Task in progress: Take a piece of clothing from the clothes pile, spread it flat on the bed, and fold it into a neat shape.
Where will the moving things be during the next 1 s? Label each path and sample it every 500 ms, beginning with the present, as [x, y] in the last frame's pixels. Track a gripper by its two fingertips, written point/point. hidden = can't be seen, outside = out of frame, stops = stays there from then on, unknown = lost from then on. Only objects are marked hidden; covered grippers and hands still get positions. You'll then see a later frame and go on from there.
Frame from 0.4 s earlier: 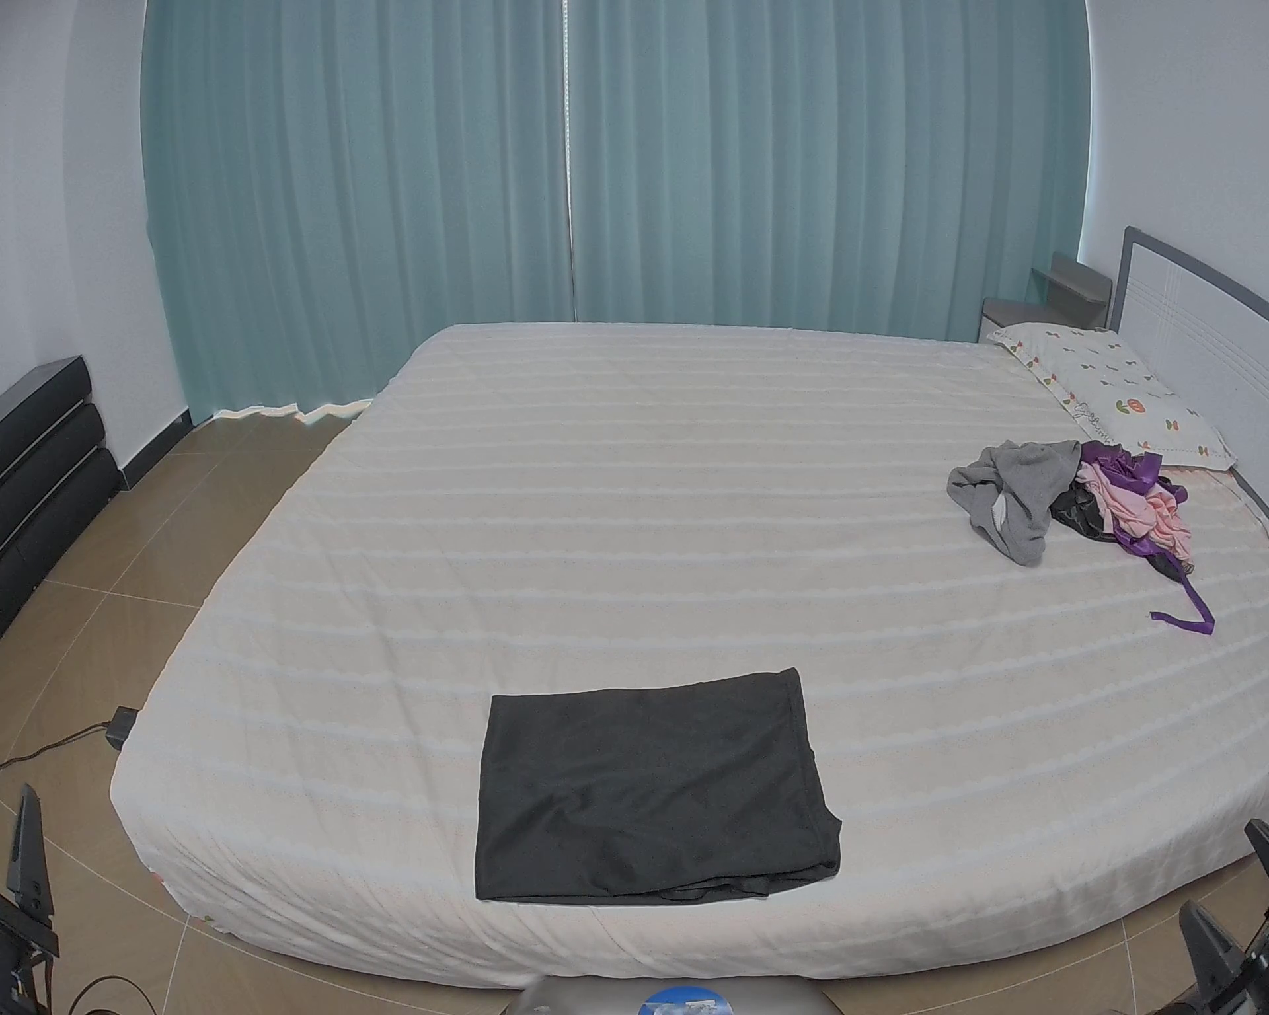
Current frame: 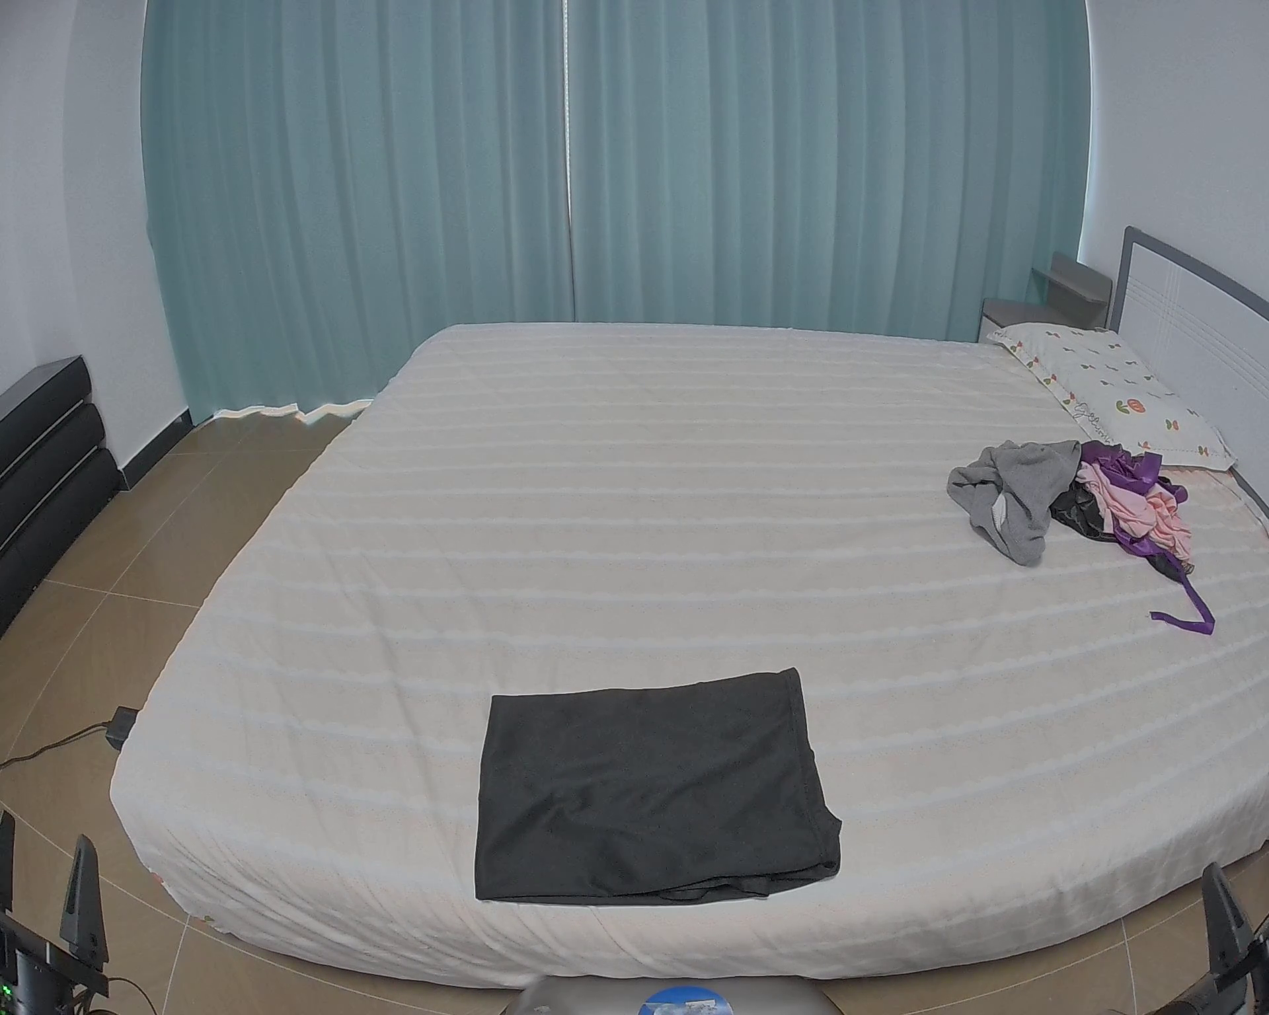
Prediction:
robot's left gripper: [14, 817]/[89, 841] [37, 828]/[119, 867] [68, 842]/[159, 902]
robot's right gripper: [1207, 863]/outside [1220, 824]/outside [1214, 830]/outside

